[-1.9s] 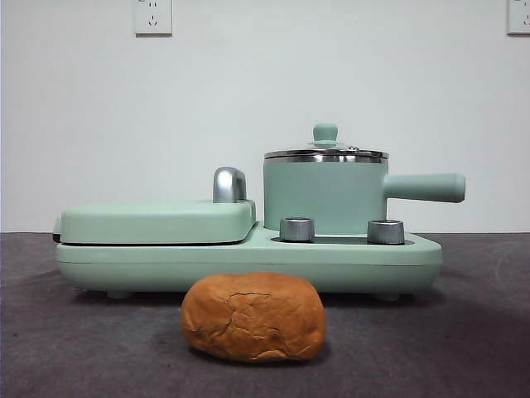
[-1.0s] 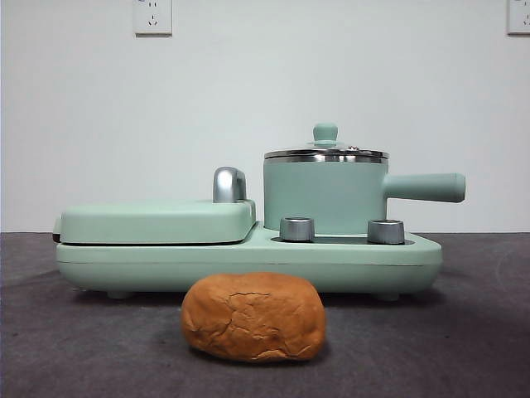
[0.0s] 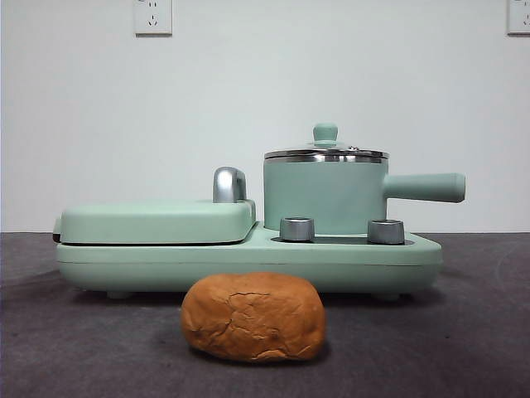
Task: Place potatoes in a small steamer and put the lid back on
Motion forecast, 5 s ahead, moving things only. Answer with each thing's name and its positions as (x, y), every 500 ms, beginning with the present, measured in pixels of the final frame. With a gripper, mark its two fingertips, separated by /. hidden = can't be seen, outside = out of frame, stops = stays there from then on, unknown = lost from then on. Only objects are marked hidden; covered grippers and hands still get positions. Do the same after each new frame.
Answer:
left gripper: outside (17, 55)/(15, 63) (33, 47)/(23, 56) (61, 33)/(41, 43) (119, 49)/(93, 61) (193, 71)/(164, 81) (257, 76)/(228, 87) (310, 78)/(280, 89) (341, 108)/(311, 116) (343, 134)/(315, 140) (341, 134)/(332, 138)
right gripper: outside (526, 49)/(528, 56) (516, 57)/(521, 65) (506, 63)/(512, 71) (503, 58)/(509, 67) stops

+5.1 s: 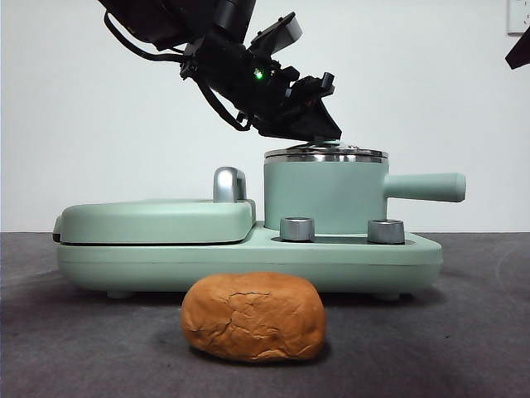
glass lid with green knob: (326, 147) (325, 145) (307, 88) (264, 47) (191, 62) (129, 59) (108, 51) (107, 52) (104, 54) stops
left gripper: (340, 133)/(334, 138) (338, 131)/(333, 136) (320, 68)/(315, 73) (277, 19)/(270, 24) (208, 30)/(200, 36) (152, 26)/(143, 32) (132, 15)/(124, 21) (132, 16)/(124, 22) (132, 19)/(124, 25) stops
right gripper: (506, 59)/(511, 68) (506, 60)/(511, 69) (506, 60)/(511, 69) (502, 67)/(524, 74) (462, 96)/(485, 102) (389, 155)/(409, 157) (319, 229)/(346, 223) (273, 282)/(312, 271) (256, 294)/(300, 282) (243, 286)/(293, 276) (245, 333)/(290, 314)

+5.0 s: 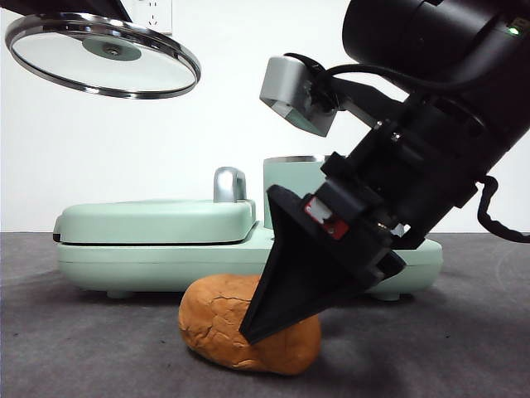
brown potato: (250, 324) (298, 294) (350, 100) (335, 113) (321, 133) (323, 167) hidden hidden hidden hidden hidden
glass lid with green knob: (104, 56) (104, 56) (104, 56) (104, 56) (104, 56) (104, 56) (104, 56) (104, 56) (109, 52) (139, 45) (208, 64)
left gripper: (132, 21)/(123, 26) (132, 21)/(123, 26) (132, 21)/(123, 26) (132, 21)/(123, 26) (132, 21)/(123, 26) (132, 21)/(123, 26) (132, 21)/(123, 26) (132, 21)/(123, 26) (137, 17)/(129, 22) (164, 12)/(156, 17) (228, 36)/(220, 41)
right gripper: (245, 337)/(290, 317) (307, 291)/(353, 275) (350, 87)/(395, 84) (331, 104)/(365, 102) (318, 126)/(348, 127) (312, 163)/(340, 163) (314, 167)/(340, 167) (322, 136)/(353, 141) (363, 81)/(397, 92) (420, 62)/(457, 76) (461, 42)/(501, 59)

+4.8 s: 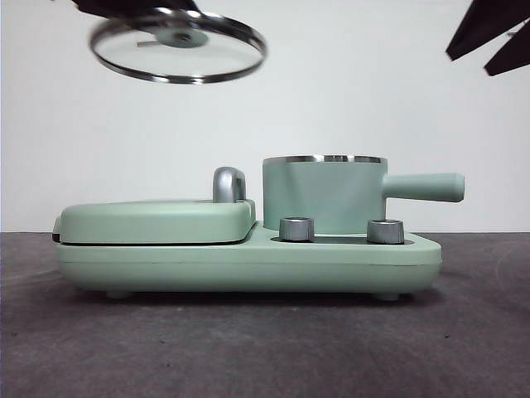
glass lid with green knob: (178, 46) (245, 87) (296, 109) (320, 124) (324, 138) (325, 144) stops
left gripper: (200, 15)/(192, 20) (263, 61)/(254, 67) (311, 88)/(303, 93) (334, 107)/(327, 112) (338, 124)/(331, 129) (339, 132)/(332, 137) (340, 135)/(333, 139) (337, 136)/(314, 141) (301, 116)/(276, 126) (259, 92)/(234, 109) (195, 89)/(168, 109)
right gripper: (450, 56)/(489, 72) (475, 25)/(516, 44) (478, 32)/(518, 51) (481, 38)/(521, 56) (483, 41)/(524, 58) (484, 41)/(525, 58) (484, 41)/(525, 58) (484, 41)/(525, 58) (484, 41)/(525, 58) (484, 41)/(525, 58) (488, 49)/(528, 65)

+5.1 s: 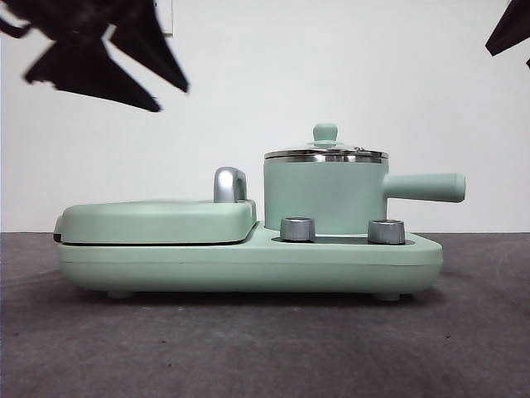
left gripper: (187, 89)/(160, 109) (130, 78)/(100, 100) (104, 83)/(94, 93) (99, 83)/(95, 91) outside outside outside outside outside outside outside
right gripper: (489, 51)/(528, 66) (485, 64)/(524, 81) (493, 68)/(508, 78) (497, 68)/(505, 76) (498, 68)/(505, 76) (497, 67)/(505, 76) (496, 66)/(504, 75) (496, 66)/(504, 75) outside outside outside

